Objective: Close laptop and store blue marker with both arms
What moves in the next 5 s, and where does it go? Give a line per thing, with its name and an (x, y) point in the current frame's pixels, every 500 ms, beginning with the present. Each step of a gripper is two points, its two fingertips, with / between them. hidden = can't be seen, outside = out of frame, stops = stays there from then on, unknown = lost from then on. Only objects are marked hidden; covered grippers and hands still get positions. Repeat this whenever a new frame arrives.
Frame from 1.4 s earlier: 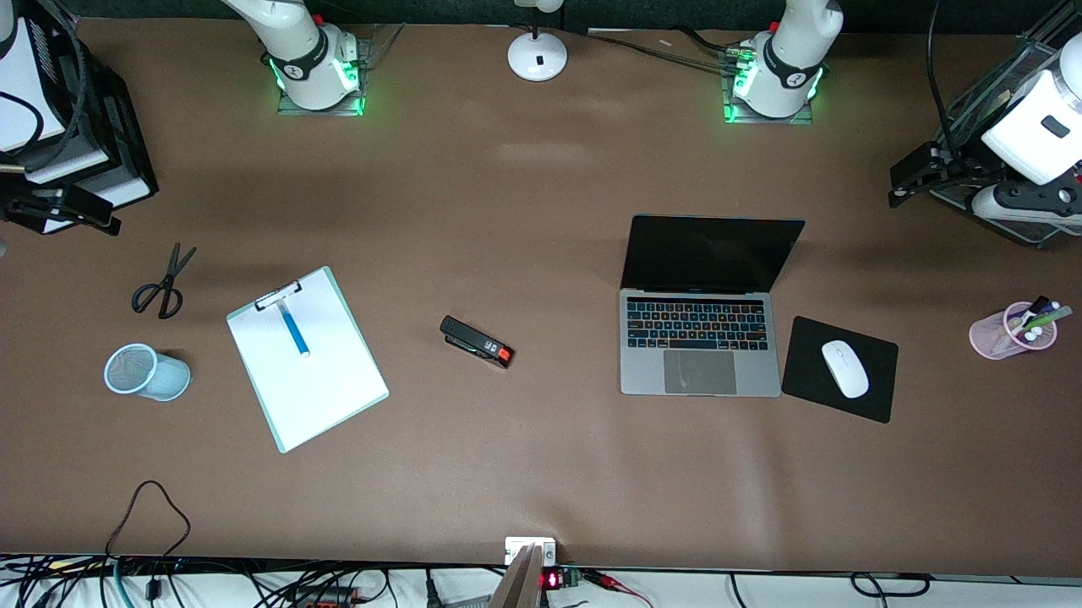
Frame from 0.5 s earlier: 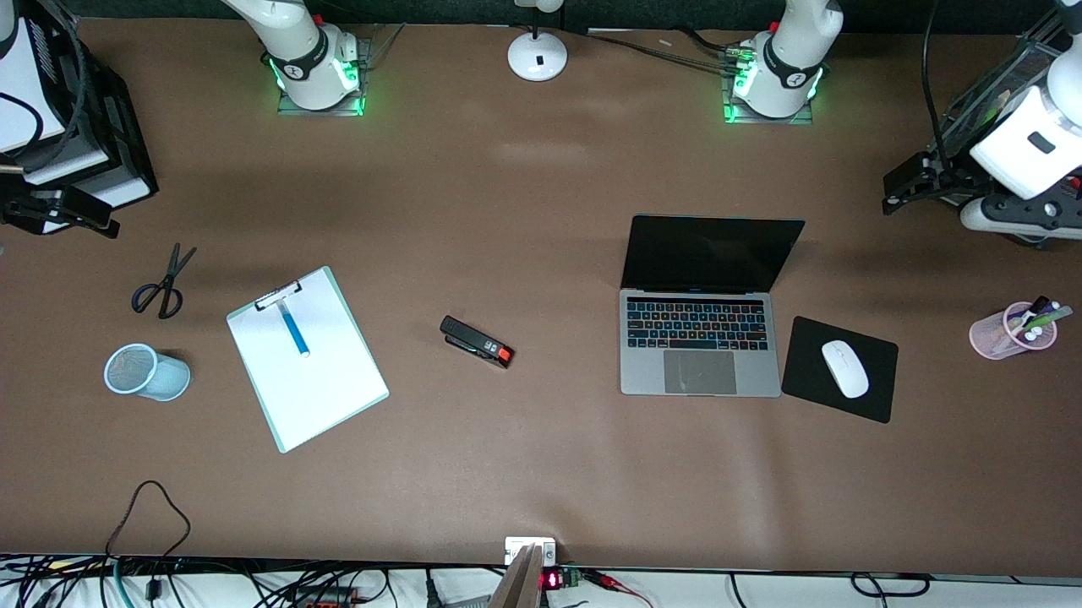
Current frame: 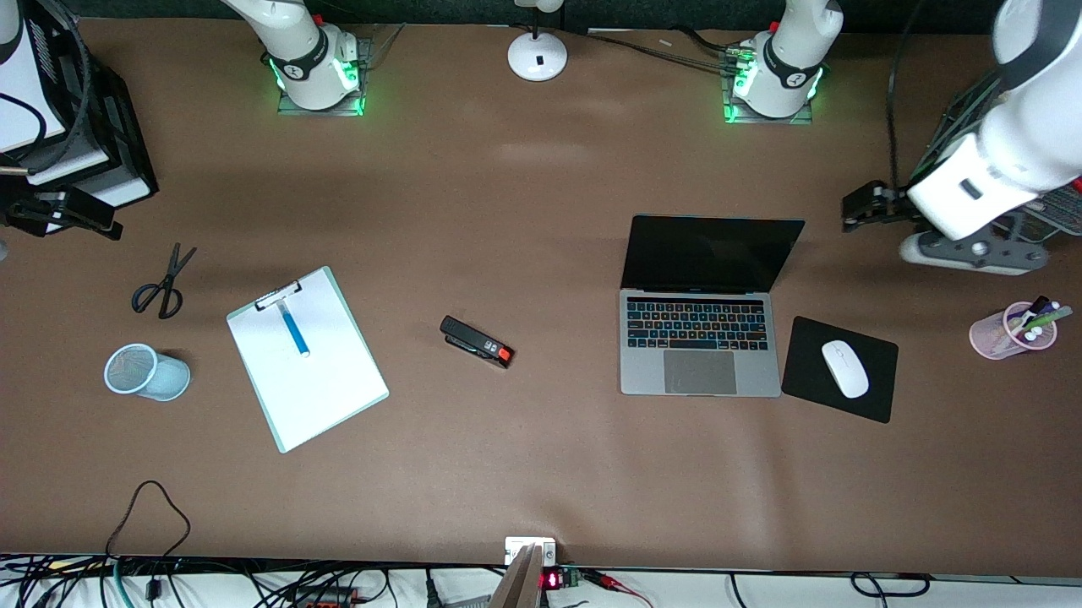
robot's left gripper: (844, 227)/(910, 235) (785, 235)/(845, 240) (772, 221)/(829, 225) (749, 194)/(805, 195) (734, 197)/(788, 198) (730, 194)/(783, 195) (729, 192)/(781, 193) (723, 197)/(774, 197) (718, 203)/(768, 203) (708, 215)/(757, 215) (707, 224)/(756, 224)
robot's right gripper: (47, 231)/(115, 234) (50, 245)/(117, 249) (85, 266)/(150, 267) (111, 292)/(170, 293) (159, 319)/(215, 316) (204, 349)/(256, 334) (225, 359)/(273, 340) (246, 366)/(291, 347) (265, 368)/(305, 350) (276, 365)/(309, 350) (282, 355)/(310, 343)

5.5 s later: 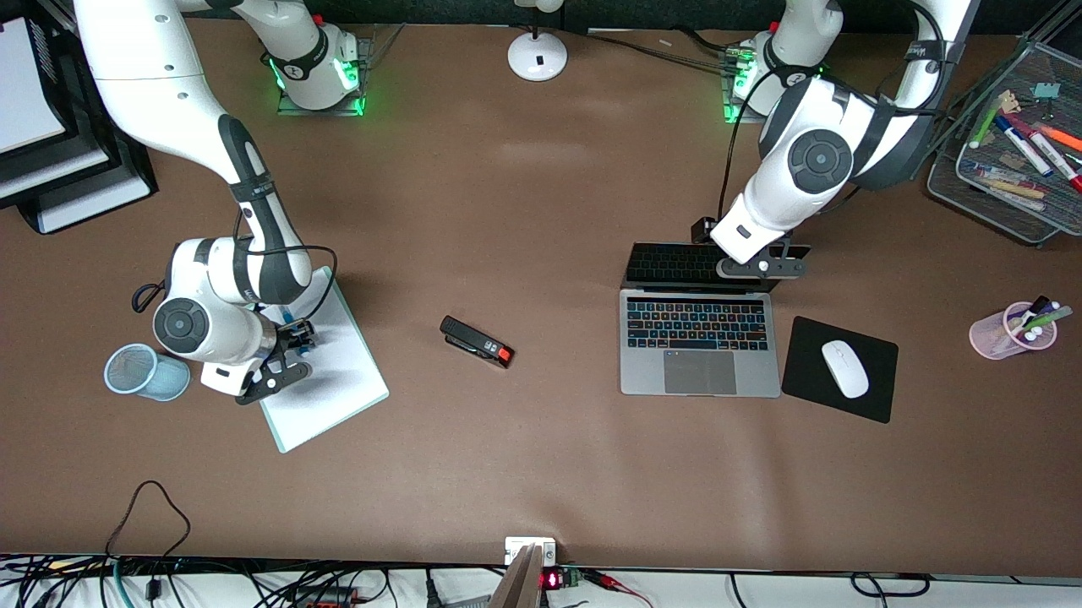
silver laptop: (703, 317) (702, 325) (700, 333) (700, 340) stops
blue marker: (292, 328) (292, 328) (292, 328) (292, 328) (295, 328) (276, 326) (249, 325) (229, 327) (174, 360) (152, 369) (146, 351)
robot's left gripper: (702, 243)/(751, 243) (704, 261)/(752, 260) (703, 274)/(751, 273) (699, 290)/(746, 289) (695, 309)/(741, 307) (692, 330)/(737, 327) (691, 341)/(734, 339) (683, 344)/(726, 343) (680, 348)/(722, 347) (700, 354)/(744, 352) (740, 347)/(788, 343)
robot's right gripper: (282, 355)/(309, 343) (285, 352)/(309, 341) (288, 350)/(308, 341) (292, 348)/(304, 343) (295, 348)/(303, 344) (288, 363)/(296, 359) (248, 348)/(257, 344) (228, 344)/(237, 338) (181, 373)/(190, 364) (160, 380)/(166, 370) (166, 359)/(168, 349)

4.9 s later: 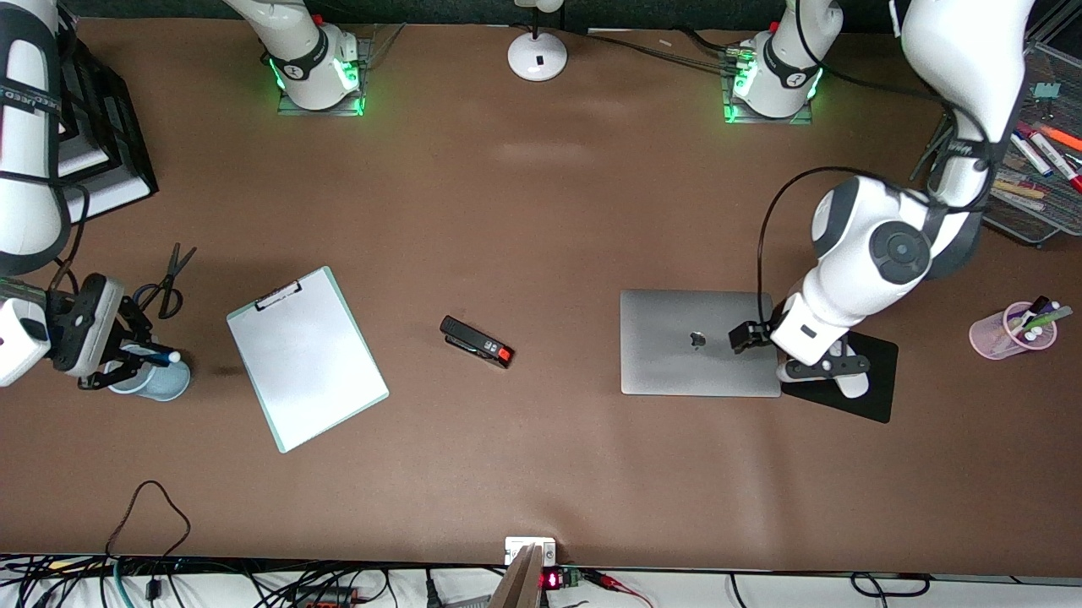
robot's left gripper: (735, 349)/(783, 345) (772, 330)/(824, 327) (809, 310)/(866, 308) (834, 290)/(895, 287) (853, 266)/(919, 262) (871, 228)/(944, 233) (882, 202)/(954, 210) stops
robot's right gripper: (165, 363)/(168, 353) (155, 349)/(156, 339) (157, 338)/(157, 329) (153, 326)/(151, 318) (149, 326)/(148, 318) (154, 329)/(152, 322) (152, 337)/(150, 330) (154, 340)/(152, 333) (147, 344)/(145, 337) (149, 350)/(145, 332) (108, 364)/(110, 315)

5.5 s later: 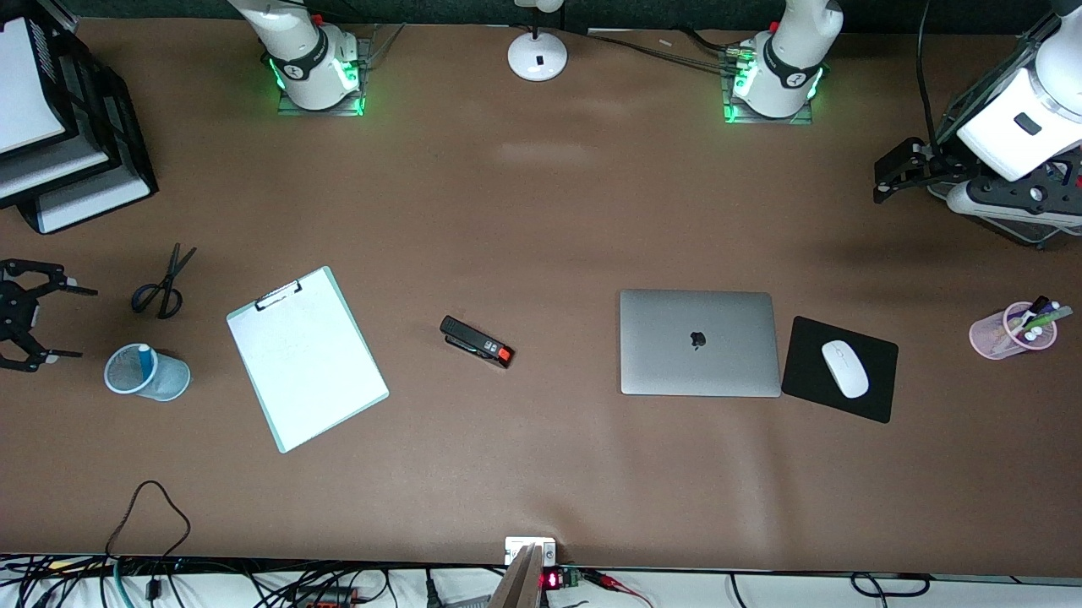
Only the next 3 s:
robot's right gripper: (83, 352)/(97, 295) (86, 340)/(114, 283) (101, 306)/(143, 269) (104, 276)/(155, 260) (78, 242)/(142, 240) (27, 232)/(94, 236) (32, 222)/(100, 229)

